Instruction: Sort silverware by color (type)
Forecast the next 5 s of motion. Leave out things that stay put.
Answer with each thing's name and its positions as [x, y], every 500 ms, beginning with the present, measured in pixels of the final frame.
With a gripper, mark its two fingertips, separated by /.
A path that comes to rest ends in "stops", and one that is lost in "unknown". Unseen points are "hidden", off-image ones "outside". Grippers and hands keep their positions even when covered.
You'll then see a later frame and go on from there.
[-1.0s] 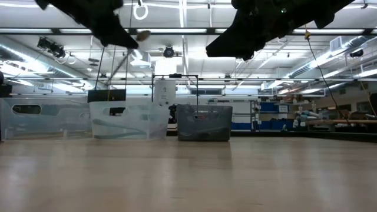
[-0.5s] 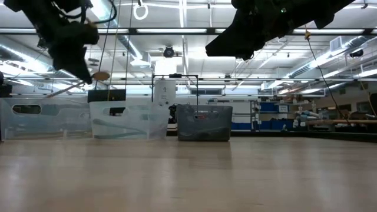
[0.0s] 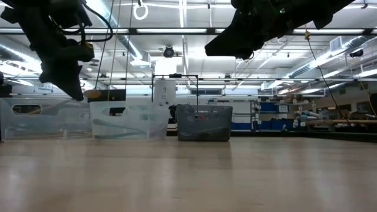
wooden spoon with gray handle: [67, 101] [60, 121] [50, 134] stops
robot's left gripper: [81, 100]/[81, 100] [74, 112]/[76, 112] [105, 88]/[108, 86] [108, 56]/[106, 49] [103, 52]/[100, 45] [97, 47]/[91, 38] [93, 53]/[86, 45] [91, 52]/[84, 45] [91, 55]/[83, 50] stops
robot's right gripper: [206, 49]/[207, 54] [205, 48]/[206, 52] [209, 54]/[210, 58] [236, 42]/[236, 45] [264, 38]/[263, 42] [280, 47]/[278, 51] [289, 46]/[287, 49] [290, 43]/[289, 46] stops

